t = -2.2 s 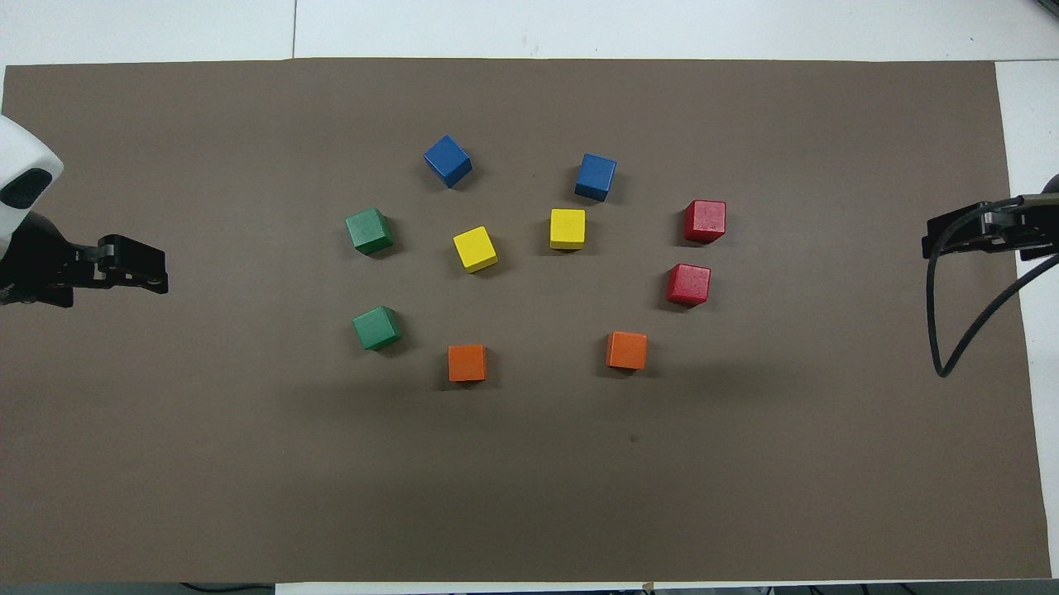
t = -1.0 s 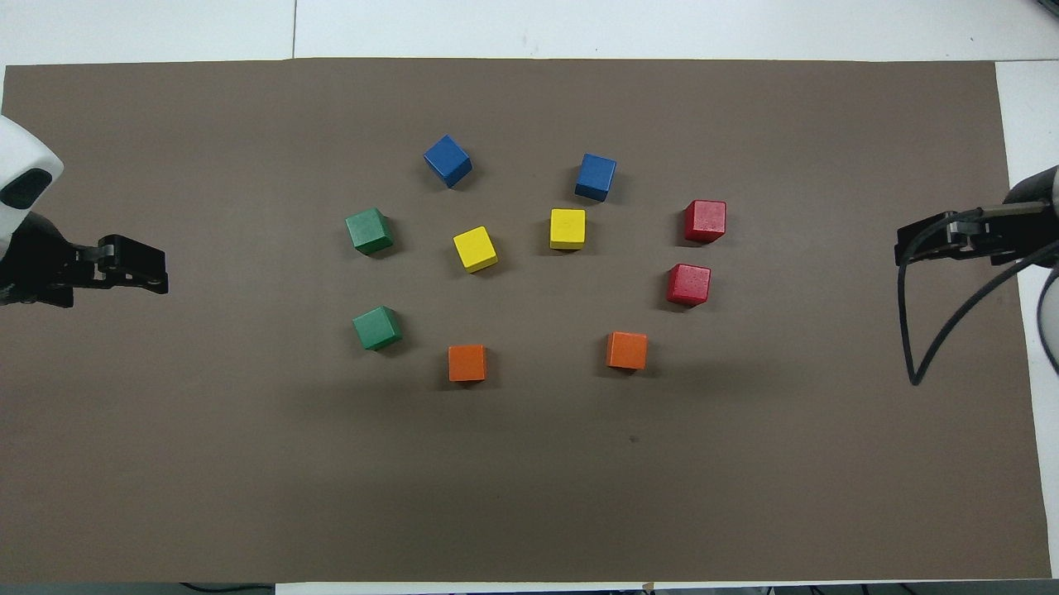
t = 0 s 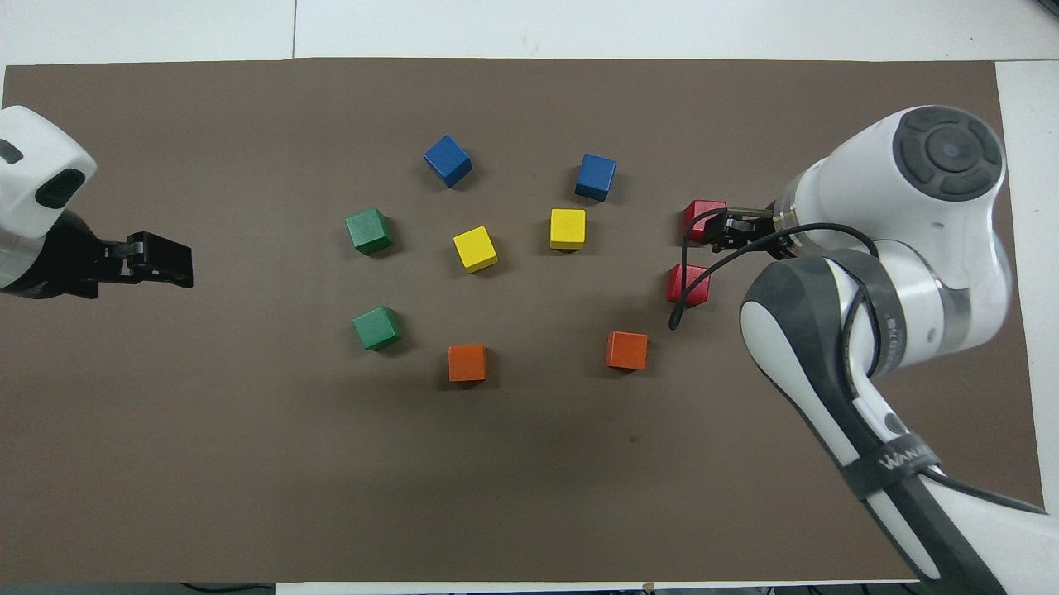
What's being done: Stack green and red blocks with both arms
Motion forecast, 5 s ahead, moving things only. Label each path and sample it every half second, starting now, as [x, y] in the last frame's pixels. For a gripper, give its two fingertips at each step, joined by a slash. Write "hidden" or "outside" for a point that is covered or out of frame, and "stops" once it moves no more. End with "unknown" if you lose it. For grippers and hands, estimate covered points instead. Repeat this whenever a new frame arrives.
green block: [377, 329] [377, 329] [377, 329] [377, 329] [377, 329] [274, 297] [199, 284] [206, 286] stops
red block: [688, 284] [688, 284] [688, 284] [688, 284] [688, 284] [771, 261] [834, 255] [825, 248] [822, 248] hidden [822, 248]
robot's left gripper: [251, 259]/[168, 274] [360, 291]/[295, 308] [393, 301]/[335, 324] [398, 313]/[344, 336] [393, 319]/[361, 332] [302, 293]/[265, 298] [216, 282]/[179, 282] [225, 283]/[191, 284] [230, 286]/[191, 287] [234, 230]/[172, 238] [374, 177]/[318, 198]
robot's right gripper: [759, 257]/[695, 245] [733, 277]/[674, 265] [722, 289]/[664, 278] [716, 289]/[660, 278] [702, 288]/[670, 282] [771, 267]/[735, 265] [849, 256]/[813, 256] [836, 249]/[803, 248] [845, 244]/[796, 243] [818, 202]/[752, 197] [753, 180]/[691, 173]

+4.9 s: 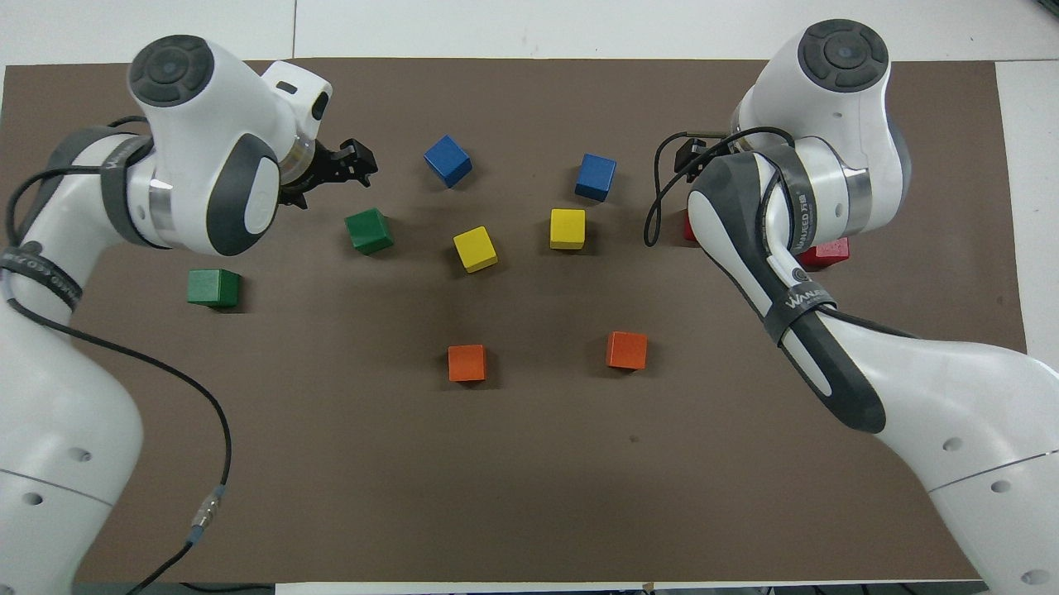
green block: [369, 231] [369, 231] [369, 231] [369, 231] [354, 232] [258, 240] [187, 271] [186, 286] stops
red block: [705, 220] hidden hidden hidden hidden hidden [857, 240] [844, 242] stops
robot's left gripper: [361, 177]/[303, 199] [379, 180]/[324, 199] [384, 196]/[330, 215] [388, 201]/[335, 221] [375, 218]/[343, 229] [273, 225]/[235, 227] [211, 261]/[174, 261] [209, 269]/[172, 270] [204, 269]/[168, 270] [208, 272]/[172, 273] [212, 271]/[176, 272]
robot's right gripper: [755, 183]/[692, 175] [728, 192]/[669, 186] [728, 206]/[670, 203] [722, 218]/[670, 215] [712, 219]/[679, 217] [808, 203]/[771, 205] [871, 235]/[835, 237] [861, 236]/[826, 235] stops

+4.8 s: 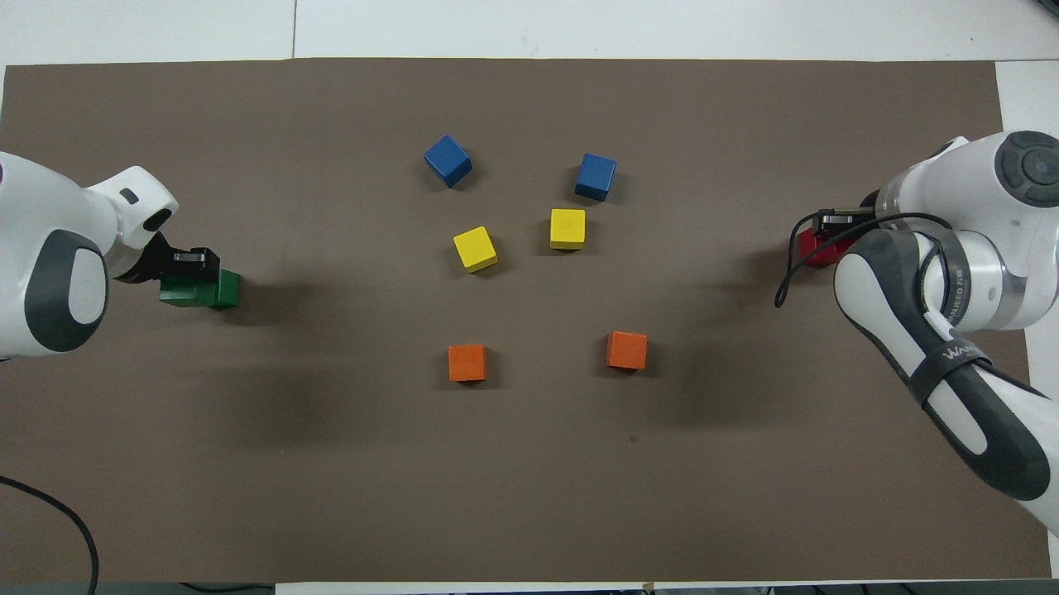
robot's left gripper: [210, 271]/[175, 273] [212, 270]/[177, 272] [217, 268]/[170, 270] [197, 264]/[131, 266] [137, 284]/[56, 286] [162, 288]/[80, 287] [160, 282]/[76, 279] [156, 279]/[72, 277] [143, 277]/[56, 274] [145, 276]/[57, 273] [134, 270]/[44, 267]
robot's right gripper: [857, 235]/[822, 232] [865, 235]/[812, 230] [878, 227]/[815, 222] [942, 216]/[865, 211] [1005, 253]/[913, 247] [1013, 266]/[919, 260] [1021, 262]/[926, 256] [1035, 262]/[940, 255] [1028, 263]/[933, 257] [1017, 267]/[922, 263] [1024, 258]/[928, 254]

